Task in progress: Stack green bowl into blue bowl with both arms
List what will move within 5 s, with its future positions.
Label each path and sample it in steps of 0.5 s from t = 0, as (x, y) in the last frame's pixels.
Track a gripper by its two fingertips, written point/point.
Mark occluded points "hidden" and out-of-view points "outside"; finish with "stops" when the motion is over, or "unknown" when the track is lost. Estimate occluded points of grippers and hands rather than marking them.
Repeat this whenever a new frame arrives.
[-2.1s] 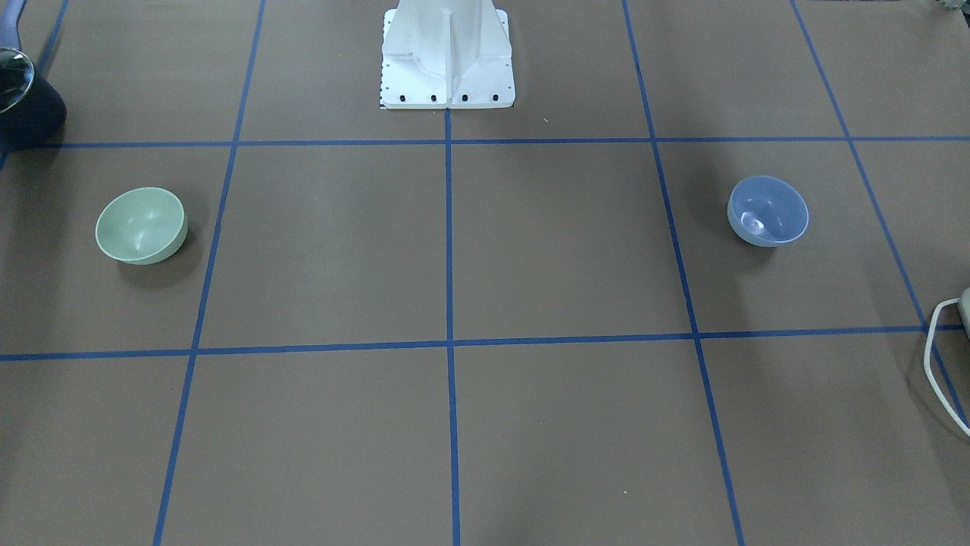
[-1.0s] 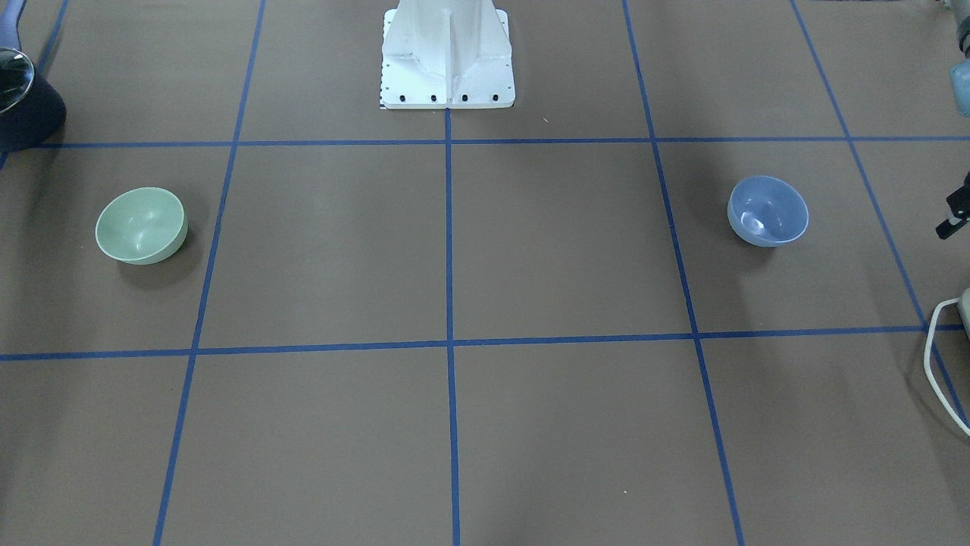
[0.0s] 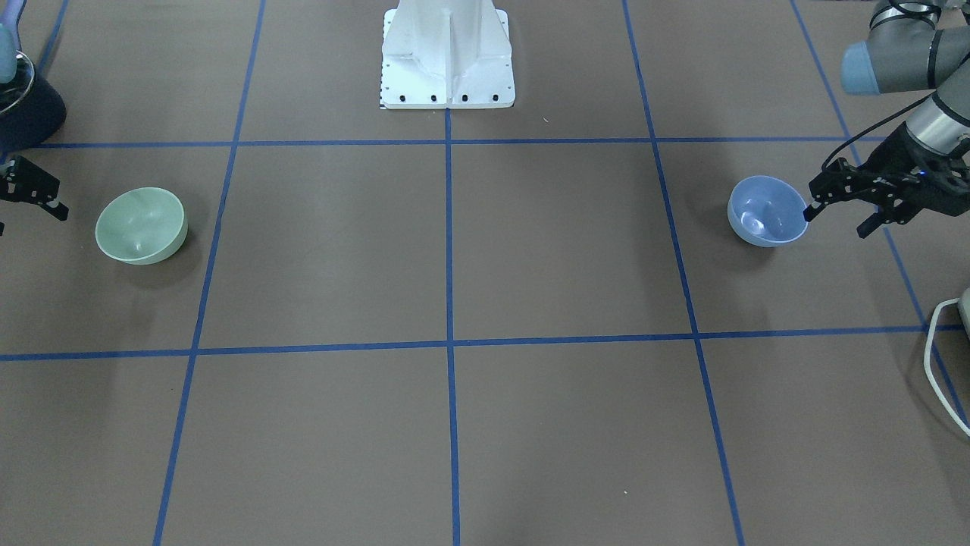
blue bowl: (768, 211) (768, 211) (768, 211) (768, 211) (768, 211) (763, 209) (749, 202) (729, 197) (706, 196) (664, 201) (605, 212)
green bowl: (141, 226) (141, 226) (141, 226) (141, 226) (141, 226) (141, 226) (141, 226) (141, 226) (141, 226) (150, 234) (167, 249)
robot's left gripper: (859, 234)/(809, 219) (842, 223)/(793, 211) (834, 224)/(786, 212) (822, 225)/(777, 214) (806, 230)/(777, 223) (793, 229)/(785, 227) (783, 224)/(780, 224) (751, 213)/(748, 211) (733, 210)/(730, 210) (723, 215)/(720, 214) (673, 225)/(670, 225)
robot's right gripper: (65, 217)/(6, 231) (76, 200)/(18, 214) (86, 210)/(29, 224) (93, 214)/(37, 229) (93, 214)/(37, 229) (93, 214)/(37, 229) (95, 214)/(39, 228) (112, 224)/(57, 238) (120, 236)/(75, 248) (113, 246)/(110, 247) (132, 256)/(129, 256)

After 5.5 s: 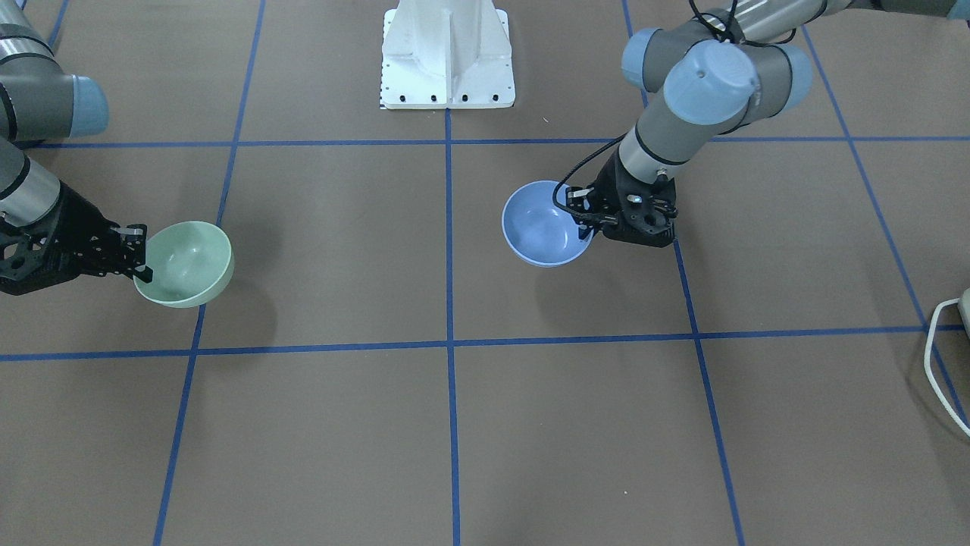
blue bowl: (547, 223) (497, 232) (463, 238) (458, 237) stops
green bowl: (183, 264) (197, 278) (207, 287) (211, 289) (215, 291) (259, 285) (328, 275) (407, 245) (446, 220) stops
robot's left gripper: (581, 236)/(578, 235) (524, 245)/(522, 245) (500, 247)/(497, 247) (489, 249)/(487, 248) (491, 249)/(475, 245) (531, 251)/(480, 236) (666, 267)/(611, 247) (836, 277)/(776, 253) (960, 258)/(897, 236) outside/(932, 228) outside/(933, 225)
robot's right gripper: (153, 282)/(150, 282) (166, 297)/(163, 298) (173, 303)/(170, 303) (177, 305)/(173, 306) (177, 306)/(174, 307) (198, 305)/(194, 306) (290, 286)/(287, 286) (373, 253)/(370, 253) (408, 229)/(406, 230) stops

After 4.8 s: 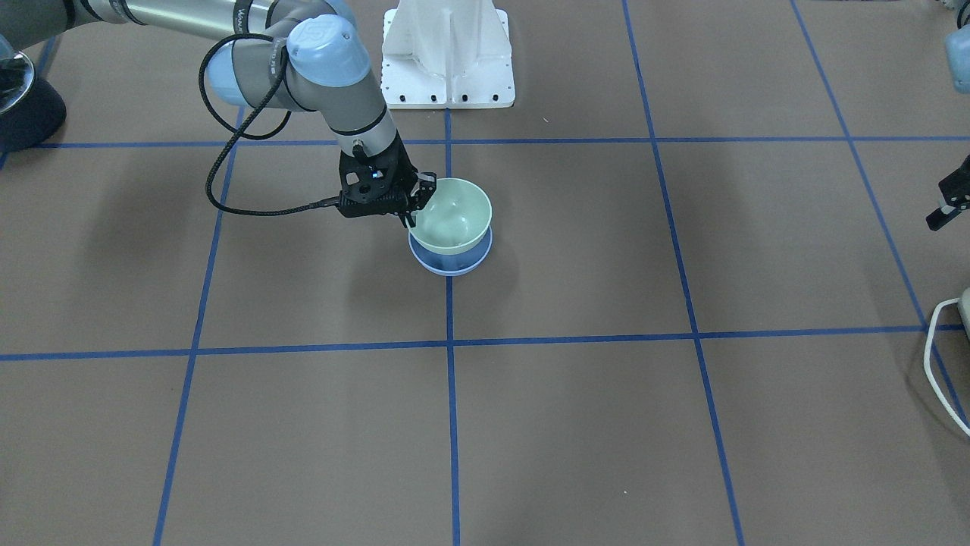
robot's left gripper: outside/(933, 226) outside/(933, 225) outside/(933, 224) outside/(933, 224) outside/(933, 224) outside/(932, 224) outside/(933, 223) outside/(940, 222) outside outside outside
robot's right gripper: (413, 226)/(410, 227) (411, 229)/(408, 230) (410, 234)/(408, 234) (414, 234)/(411, 235) (415, 237)/(412, 238) (415, 247)/(408, 248) (429, 246)/(388, 252) (372, 273)/(314, 287) (164, 324)/(94, 344) outside outside

